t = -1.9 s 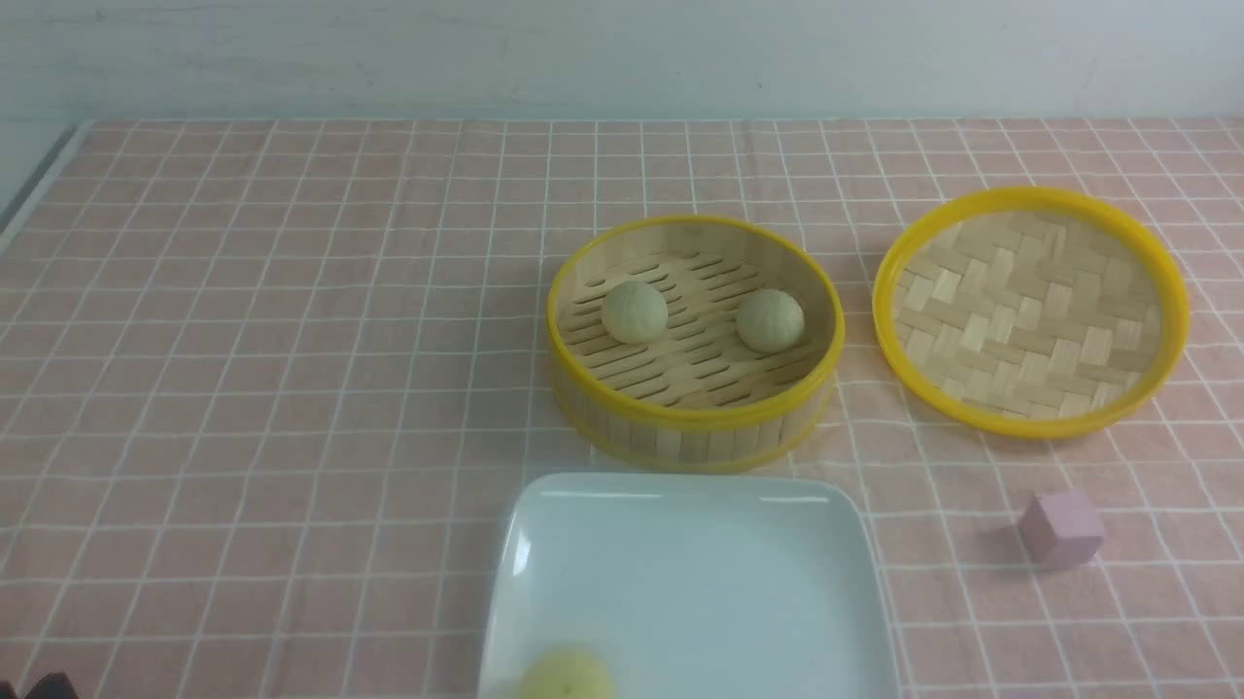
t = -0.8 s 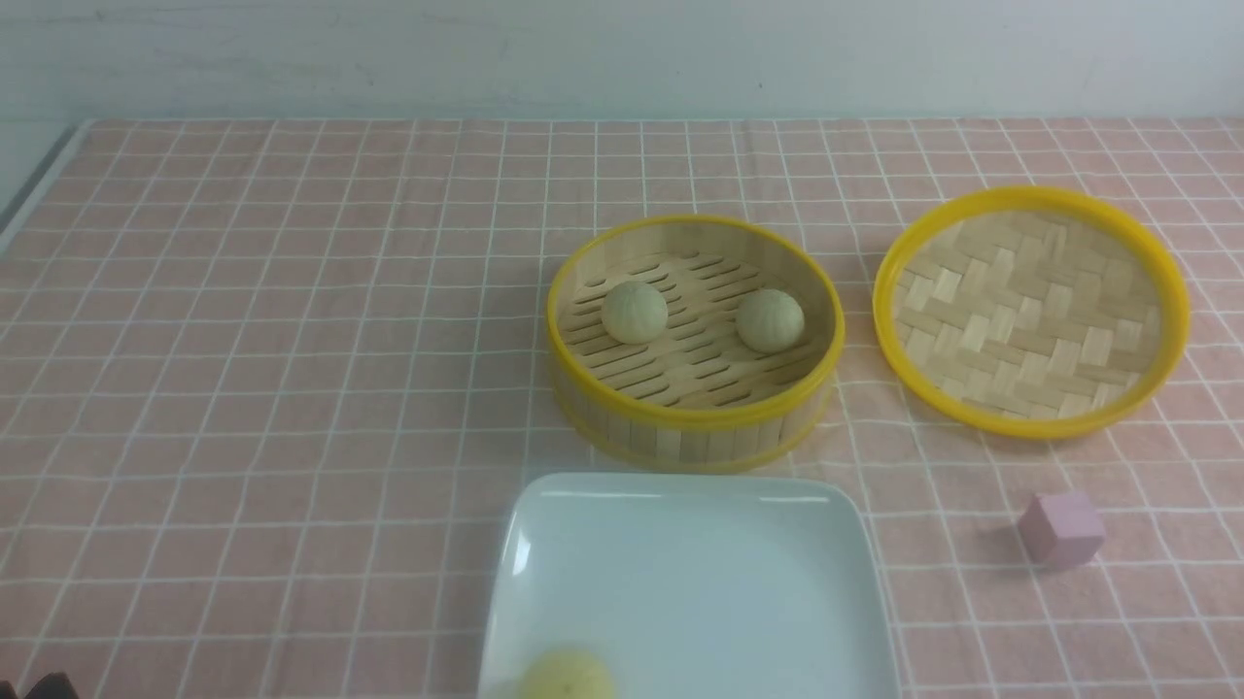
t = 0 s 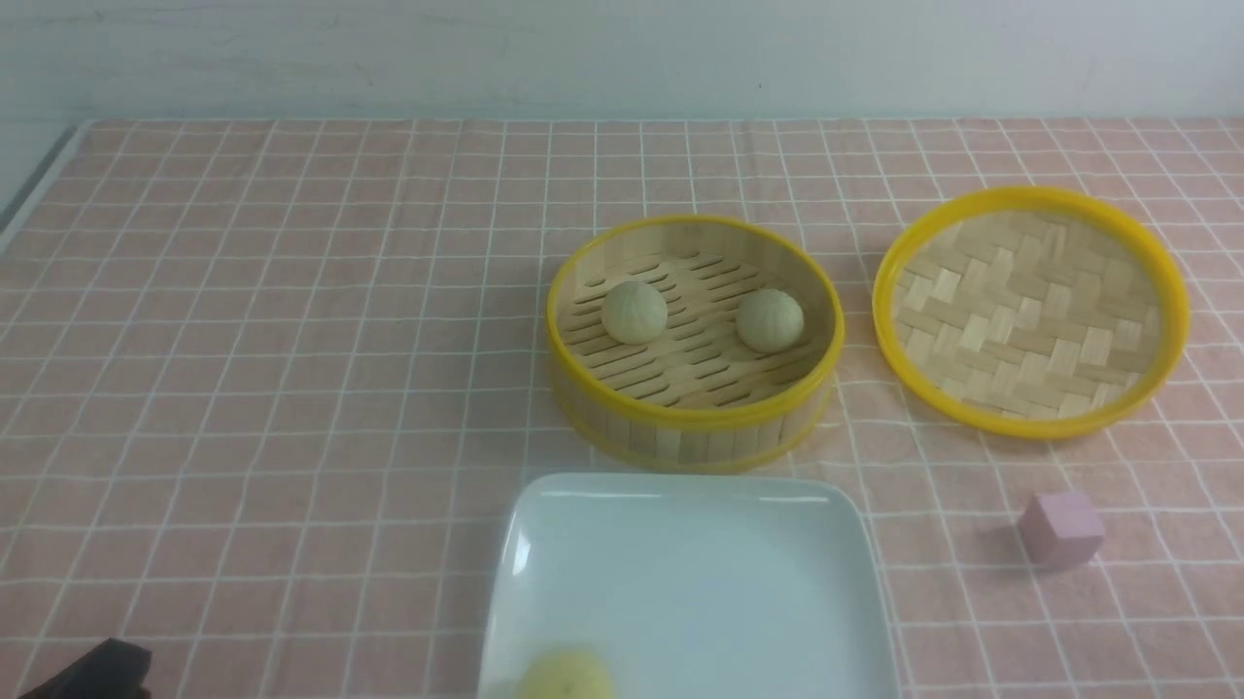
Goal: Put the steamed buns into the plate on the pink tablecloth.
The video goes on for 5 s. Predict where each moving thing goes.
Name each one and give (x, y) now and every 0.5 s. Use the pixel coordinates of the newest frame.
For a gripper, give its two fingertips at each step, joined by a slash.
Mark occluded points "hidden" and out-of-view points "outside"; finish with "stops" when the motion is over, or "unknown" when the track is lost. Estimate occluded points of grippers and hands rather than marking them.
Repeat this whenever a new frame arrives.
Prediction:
white steamed bun: (770, 318) (770, 318) (770, 318) (770, 318) (770, 318) (776, 313) (798, 351) (783, 590) stops
robot's left gripper: (125, 694)/(127, 659) (112, 676)/(114, 645) outside (156, 647)/(156, 647) (180, 625)/(183, 624) (190, 585)/(194, 583) (190, 598)/(195, 595) (187, 586)/(195, 582) (249, 493)/(257, 490) (596, 385)/(596, 385) (610, 279)/(653, 277)
robot's right gripper: outside outside outside (977, 504)/(986, 501) (783, 275)/(819, 265) (762, 311)/(787, 302) (814, 307)/(817, 306) (759, 580)/(793, 575) (935, 456)/(956, 450) (1175, 645)/(1175, 645) (1164, 632)/(1167, 631)

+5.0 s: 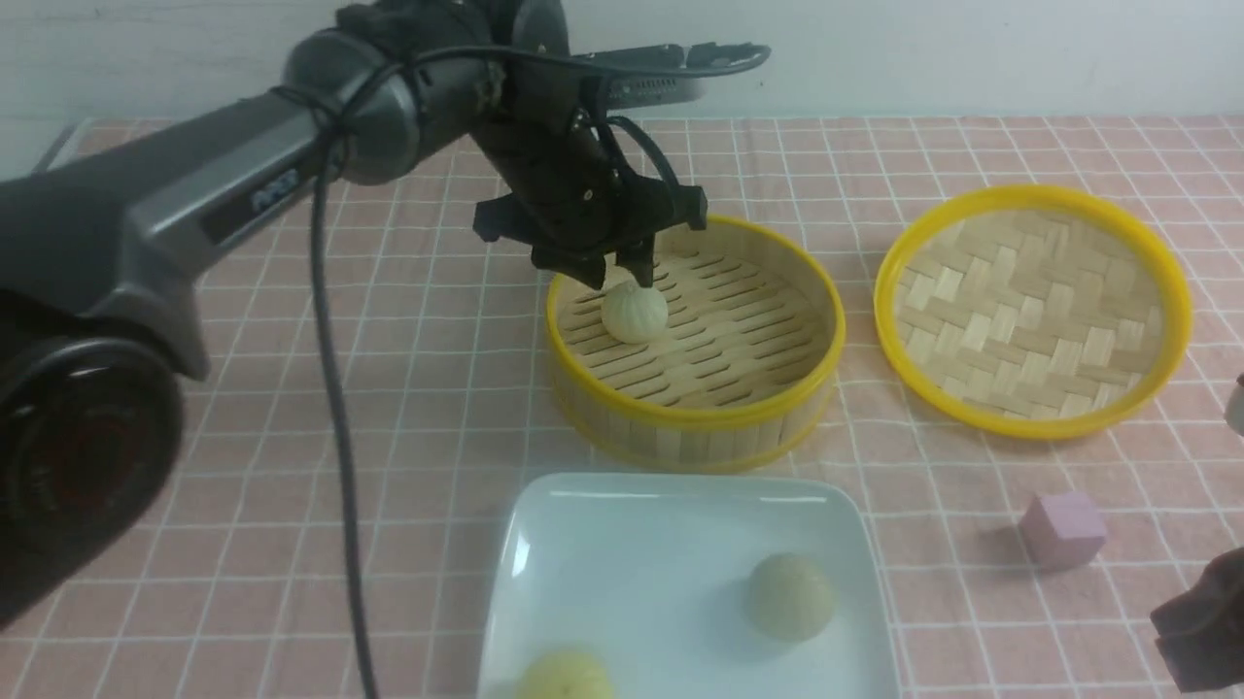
white steamed bun: (634, 311) (616, 302) (564, 322) (633, 599) stops
robot's left gripper: (610, 279)/(653, 277) (637, 296)/(641, 296) (560, 322)/(564, 323) (631, 571)/(653, 573) (616, 507)/(675, 512) (612, 512)/(672, 518) (608, 529)/(659, 534) (609, 482)/(609, 482) (284, 412)/(284, 412) (319, 433)/(320, 434) (266, 601)/(270, 602)
robot's right gripper: (1164, 632)/(1167, 631) (1139, 618)/(1142, 617) (1137, 618)/(1142, 616) (1176, 637)/(1184, 634) outside outside outside outside stops

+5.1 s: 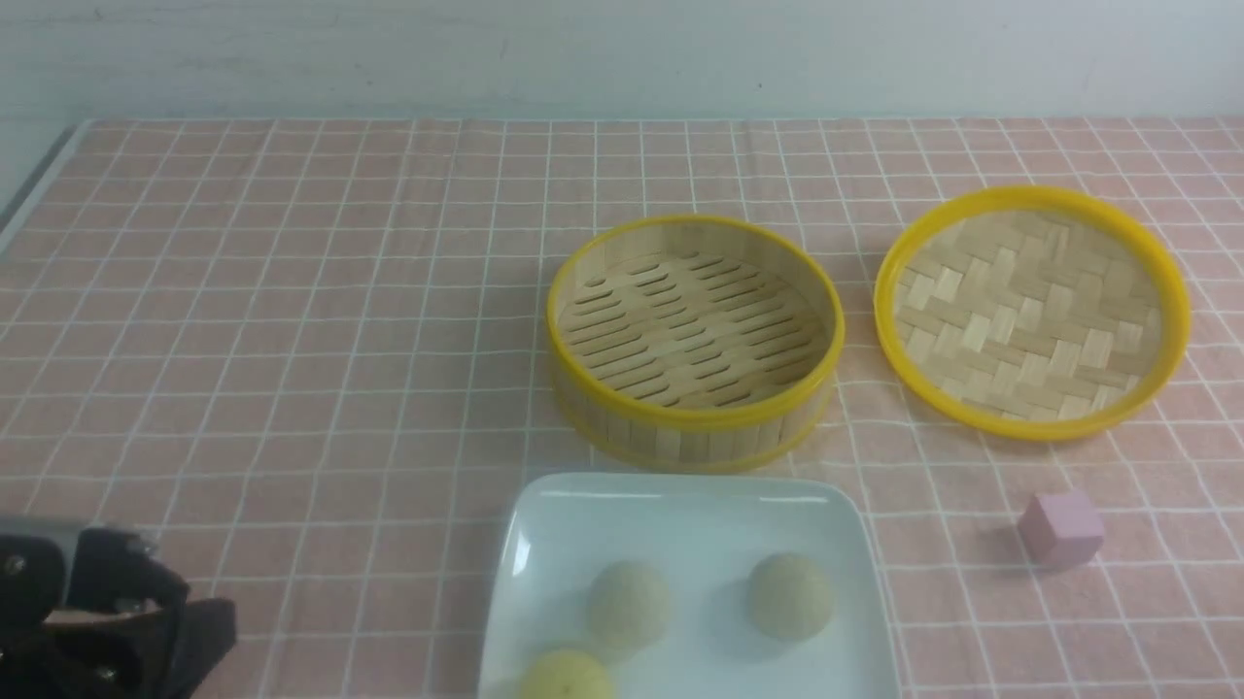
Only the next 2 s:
robot's left gripper: (219, 617)/(224, 618) (15, 694)/(24, 693) outside stops

